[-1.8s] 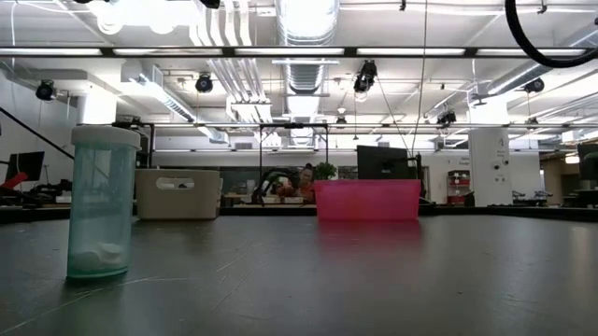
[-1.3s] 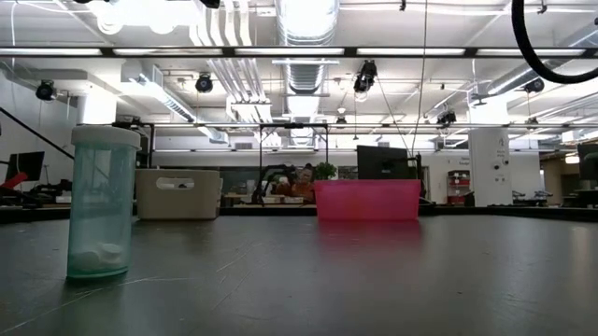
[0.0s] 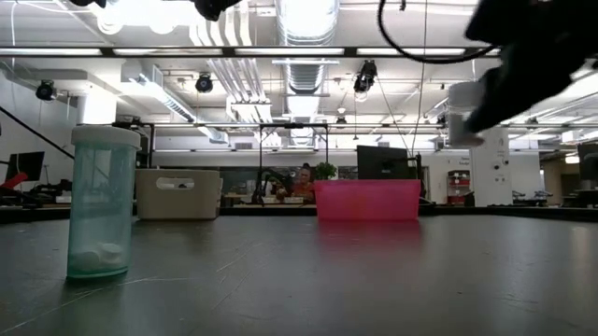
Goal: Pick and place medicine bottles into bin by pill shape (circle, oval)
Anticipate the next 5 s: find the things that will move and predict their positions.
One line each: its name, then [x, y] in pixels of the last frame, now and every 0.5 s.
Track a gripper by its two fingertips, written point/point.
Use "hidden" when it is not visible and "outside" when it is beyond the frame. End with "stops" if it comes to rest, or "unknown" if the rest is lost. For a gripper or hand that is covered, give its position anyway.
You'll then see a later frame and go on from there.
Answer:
white pill bottle: [465, 115] [393, 109] [333, 117] [307, 131] [302, 132] [302, 132] [302, 132] [286, 129] [245, 124] [210, 126] [190, 144]
left gripper: outside outside [266, 31]/[263, 22] [261, 66]/[264, 53] [286, 95]/[280, 89] [307, 113]/[293, 114] [309, 116]/[297, 117] [293, 115]/[284, 115] [254, 110]/[244, 109] [221, 113]/[208, 112] [201, 134]/[185, 132]
right gripper: [467, 127]/[473, 117] [395, 121]/[400, 113] [335, 130]/[339, 121] [309, 144]/[313, 136] [304, 145]/[308, 137] [303, 144]/[307, 136] [303, 143]/[309, 135] [308, 140]/[315, 132] [322, 134]/[327, 128] [336, 132]/[339, 127] [343, 134]/[345, 128]

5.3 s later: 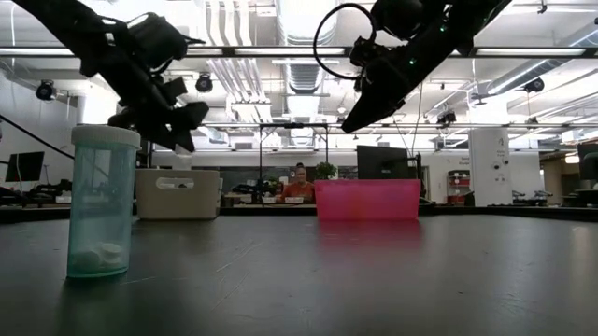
white pill bottle: [182, 158] [179, 178] hidden hidden hidden hidden hidden hidden hidden hidden hidden
left gripper: [193, 151]/[176, 148] [191, 171]/[173, 169] [192, 180]/[171, 178] [196, 179]/[168, 177] [204, 166]/[173, 164] [221, 121]/[203, 121] [229, 81]/[219, 89] [239, 30]/[241, 17] outside outside outside
right gripper: [344, 132]/[343, 126] [345, 133]/[343, 128] [345, 134]/[344, 129] [346, 134]/[344, 130] [346, 134]/[344, 130] [346, 132]/[344, 127] [347, 125]/[344, 121] [348, 86]/[352, 88] [315, 86]/[321, 91] [274, 98]/[279, 103] [218, 85]/[224, 103]

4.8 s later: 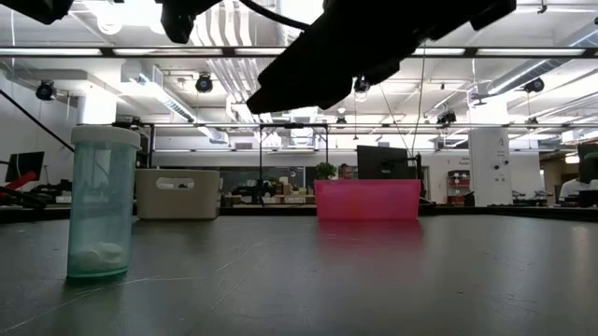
teal bottle with round white pills: [102, 202] [102, 202] [102, 202] [102, 202] [102, 202] [112, 174] [194, 92] [288, 77] [340, 120] [359, 156] [364, 173]
right gripper: [249, 105]/[254, 111] [172, 56]/[179, 92] [98, 88]/[119, 126] [76, 119]/[105, 153] [76, 129]/[103, 154] [88, 110]/[112, 131] [178, 45]/[193, 60] [278, 49]/[287, 56] [331, 104]/[341, 106] [350, 141]/[363, 144] [353, 161]/[369, 162]

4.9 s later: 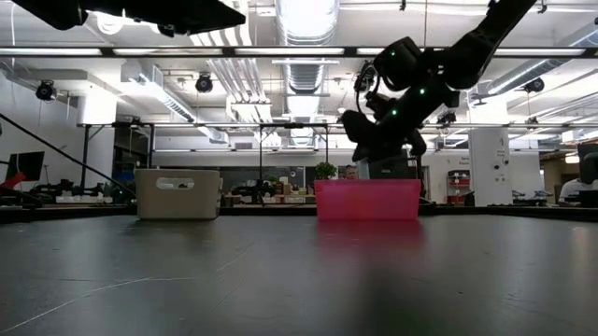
teal bottle with round white pills: [363, 171] [364, 181] [371, 188] [373, 196] [374, 202] hidden hidden hidden hidden hidden hidden
left gripper: [246, 21]/[241, 17] [246, 21]/[241, 17] [246, 22]/[241, 18] [246, 22]/[241, 18] [246, 22]/[241, 18] [246, 22]/[241, 18] [246, 22]/[241, 18] [243, 24]/[246, 14] [257, 21]/[264, 7] [285, 0]/[283, 0] outside
right gripper: [353, 159]/[369, 160] [351, 169]/[371, 171] [358, 175]/[377, 177] [361, 183]/[381, 185] [357, 187]/[386, 190] [358, 164]/[383, 168] [359, 127]/[376, 132] [383, 80]/[389, 89] [417, 53]/[414, 66] [438, 29]/[430, 42] [458, 0]/[447, 13]

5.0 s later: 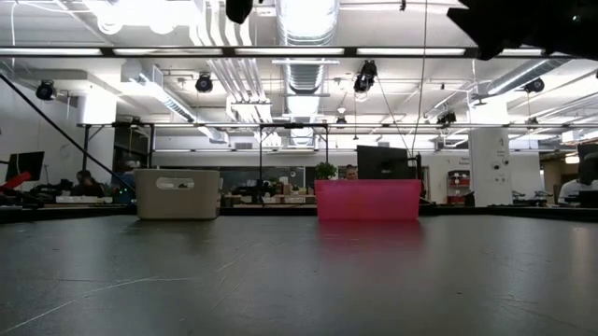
left gripper: outside outside outside outside [26, 99]/[48, 90] [0, 137]/[16, 134] [0, 156]/[9, 152] [0, 175]/[1, 169] [2, 174]/[14, 171] [4, 168]/[31, 168] [6, 162]/[49, 166]
right gripper: [458, 0]/[447, 13] [478, 0]/[466, 0] stops

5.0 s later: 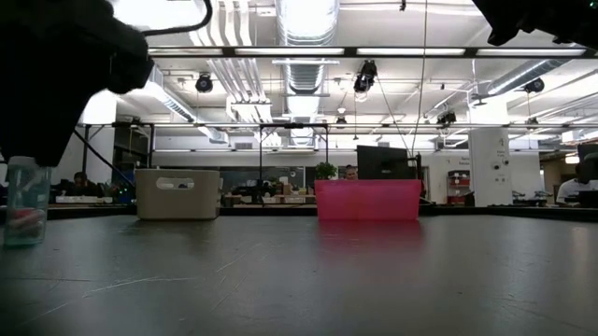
left gripper: [6, 162]/[49, 166] [18, 160]/[41, 160] [28, 159]/[36, 156] [27, 162]/[36, 160] [29, 163]/[39, 161] [36, 158]/[45, 156] [38, 142]/[47, 142] [45, 136]/[60, 132] [30, 155]/[65, 149] [25, 173]/[61, 171] [27, 172]/[57, 171]

